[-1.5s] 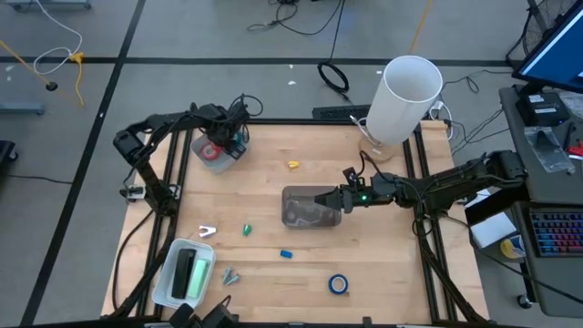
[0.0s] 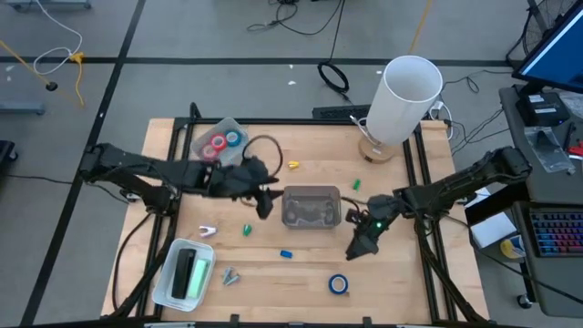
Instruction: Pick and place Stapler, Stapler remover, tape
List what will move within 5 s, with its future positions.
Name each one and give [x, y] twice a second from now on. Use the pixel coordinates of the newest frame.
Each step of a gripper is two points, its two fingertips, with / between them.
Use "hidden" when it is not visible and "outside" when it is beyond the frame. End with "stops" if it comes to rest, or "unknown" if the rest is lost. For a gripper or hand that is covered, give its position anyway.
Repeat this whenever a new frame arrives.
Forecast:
dark blue tape roll: [338, 284] [338, 284] [338, 284] [338, 284] [338, 284] [338, 284] hidden hidden [317, 219] [307, 186] [303, 178]
robot's left gripper: [280, 180]/[286, 191] [274, 191]/[278, 202] [262, 181]/[263, 193] [260, 179]/[259, 191] [260, 179]/[259, 192] [260, 180]/[259, 193] [260, 180]/[259, 193] [261, 178]/[261, 189] [262, 179]/[262, 190] [280, 181]/[281, 194] [296, 177]/[300, 190]
robot's right gripper: [346, 259]/[346, 255] [364, 273]/[366, 265] [349, 280]/[354, 271] [339, 280]/[347, 273] [345, 281]/[353, 274] [344, 281]/[352, 274] [342, 281]/[350, 274] [342, 271]/[343, 270] [323, 223]/[323, 222] [307, 177]/[307, 175] [305, 169]/[305, 167]

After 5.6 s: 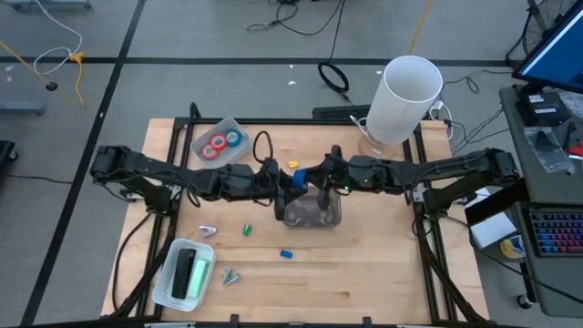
dark blue tape roll: [300, 179] [289, 200] hidden hidden hidden hidden [231, 141] [234, 140] [234, 139] hidden hidden
robot's left gripper: [307, 183]/[309, 190] [297, 205]/[297, 207] [274, 178]/[275, 179] [243, 138]/[245, 139] [233, 129]/[235, 130] [239, 136]/[241, 137] [239, 138]/[243, 139] [237, 135]/[244, 137] [243, 127]/[251, 130] [267, 132]/[272, 140] [269, 133]/[275, 141]
robot's right gripper: [301, 174]/[302, 172] [304, 186]/[307, 175] [314, 193]/[317, 181] [313, 193]/[317, 182] [313, 188]/[317, 178] [313, 188]/[318, 179] [313, 188]/[318, 179] [314, 188]/[317, 179] [319, 191]/[323, 182] [343, 195]/[349, 189] [359, 188]/[370, 184]

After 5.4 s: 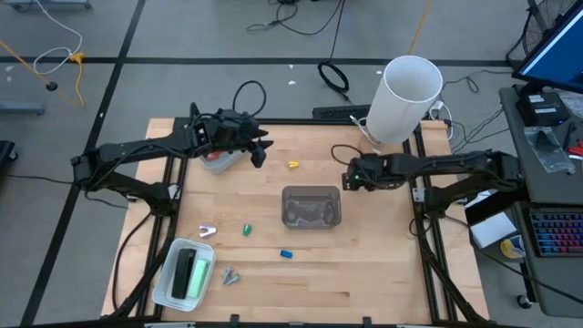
robot's left gripper: [269, 132]/[274, 141] [269, 132]/[274, 141] [268, 130]/[273, 139] [268, 130]/[273, 139] [273, 140]/[277, 149] [281, 163]/[284, 171] [290, 165]/[292, 173] [293, 169]/[296, 175] [305, 176]/[306, 182] [307, 175]/[309, 180] [307, 171]/[309, 175]
robot's right gripper: [353, 184]/[367, 184] [353, 183]/[366, 185] [354, 183]/[367, 185] [359, 184]/[365, 185] [357, 187]/[361, 187] [351, 180]/[353, 180] [336, 174]/[336, 173] [320, 179]/[319, 178] [307, 183]/[306, 181] stops

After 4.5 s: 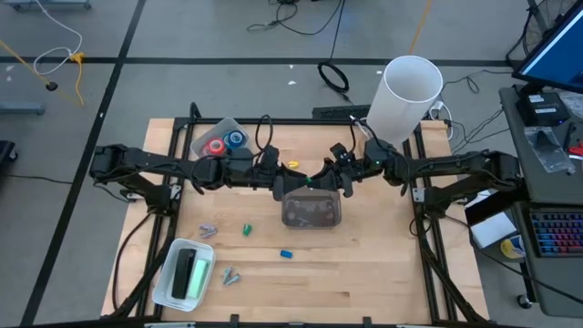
green staple remover: [309, 179] [308, 177] [308, 176] hidden hidden hidden [282, 200] [240, 236] hidden hidden hidden
robot's left gripper: [307, 175]/[309, 180] [307, 171]/[309, 175] [307, 171]/[308, 173] [307, 170]/[308, 173] [307, 173]/[308, 175] [307, 174]/[308, 176] [289, 193]/[290, 194] [230, 237]/[232, 239] [196, 250]/[200, 251] [198, 246]/[202, 246] [190, 243]/[194, 243]
robot's right gripper: [307, 184]/[306, 182] [307, 183]/[306, 181] [306, 181]/[305, 180] [302, 179]/[302, 178] [299, 181]/[299, 180] [302, 189]/[301, 186] [309, 198]/[307, 195] stops

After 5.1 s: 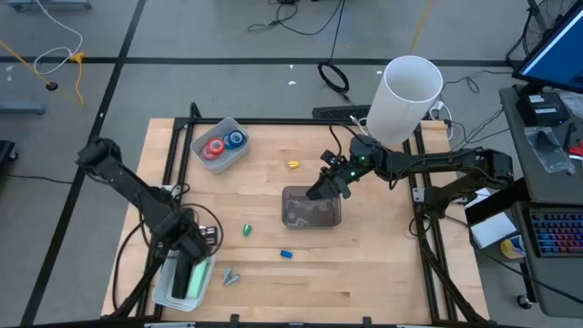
green staple remover: [247, 230] [247, 230] [247, 230] [247, 230] [247, 230] [247, 230] [246, 230] [245, 230] [249, 257] [255, 292] [257, 306]
robot's left gripper: [190, 245]/[194, 245] [197, 244]/[201, 244] [196, 245]/[204, 245] [199, 245]/[213, 245] [233, 212]/[244, 215] [242, 222]/[254, 226] [241, 223]/[253, 227] [242, 228]/[251, 231] [250, 225]/[250, 226] [253, 220]/[254, 221] [271, 245]/[271, 246]

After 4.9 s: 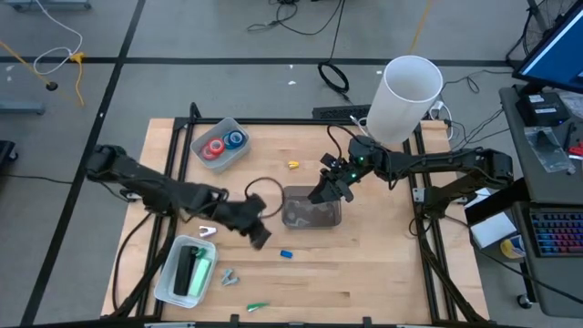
robot's left gripper: [272, 235]/[273, 236] [264, 286]/[264, 286] [253, 304]/[253, 305] [256, 305]/[260, 311] [259, 308]/[263, 316] [257, 311]/[262, 317] [257, 307]/[262, 314] [258, 306]/[263, 312] [256, 303]/[264, 313] [254, 298]/[261, 311] [252, 300]/[258, 314]

